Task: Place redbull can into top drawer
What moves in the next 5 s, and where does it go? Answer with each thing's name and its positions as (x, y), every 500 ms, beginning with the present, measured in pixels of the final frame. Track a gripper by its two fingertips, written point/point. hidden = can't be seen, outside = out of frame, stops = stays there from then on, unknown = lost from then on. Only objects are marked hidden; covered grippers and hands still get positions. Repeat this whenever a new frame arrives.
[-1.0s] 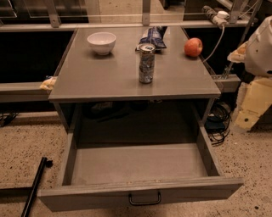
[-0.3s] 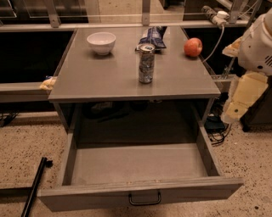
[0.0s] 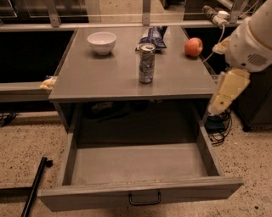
silver redbull can: (147, 64) (147, 64) (147, 64) (147, 64) (147, 64) (146, 64) (145, 64) (149, 64) (153, 64) (177, 78) (199, 98)
robot gripper: (212, 112)/(213, 49) (193, 97)/(195, 44) (175, 85)/(178, 39) (165, 80)/(168, 38) (155, 75)/(158, 37) (146, 73)/(148, 40) (137, 70)/(138, 49) (141, 69)/(142, 49) (145, 67)/(147, 49) (169, 83)/(168, 62) (190, 103)/(188, 84)

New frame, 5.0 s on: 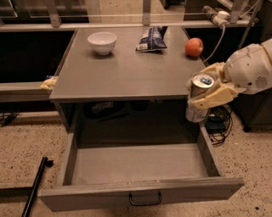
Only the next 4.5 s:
silver redbull can: (199, 98) (188, 114) (176, 129) (174, 140) (173, 147) stops
robot gripper: (190, 103)/(188, 84) (180, 120)/(177, 102) (169, 136)/(167, 120) (167, 146)/(164, 131) (167, 152)/(164, 138) (167, 154)/(164, 141) (166, 154)/(164, 141) (167, 155)/(164, 140) (168, 157)/(163, 135) (176, 167)/(166, 126)

